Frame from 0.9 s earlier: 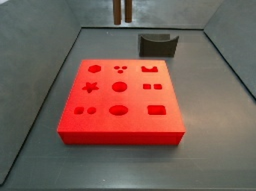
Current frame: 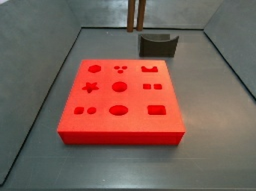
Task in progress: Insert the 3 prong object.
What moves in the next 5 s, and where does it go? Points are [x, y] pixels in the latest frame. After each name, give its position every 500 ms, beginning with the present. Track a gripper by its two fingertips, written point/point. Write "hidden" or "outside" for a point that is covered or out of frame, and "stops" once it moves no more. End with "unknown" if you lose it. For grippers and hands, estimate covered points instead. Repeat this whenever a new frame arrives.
brown three-prong peg: [136, 8] [135, 10] [132, 13] [135, 12] [133, 18] [134, 27] [134, 34] [133, 36] [130, 39] [129, 43] [128, 46]
gripper: outside outside outside outside [143, 12]/[124, 12] [143, 23]/[125, 23] [142, 28]/[125, 29] [142, 28]/[126, 31] [136, 32]/[121, 35] [138, 38]/[124, 42] [135, 38]/[121, 42]

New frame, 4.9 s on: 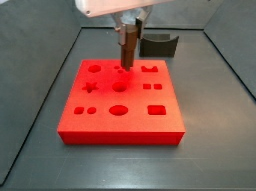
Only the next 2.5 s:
brown three-prong peg: [129, 46] [124, 47] [122, 49] [122, 55] [122, 62] [123, 67]
gripper: [136, 38]/[122, 42] [132, 39]/[117, 42] [129, 42]/[115, 44] [133, 43]/[119, 46] [132, 57]/[118, 60] [130, 61]/[117, 64]

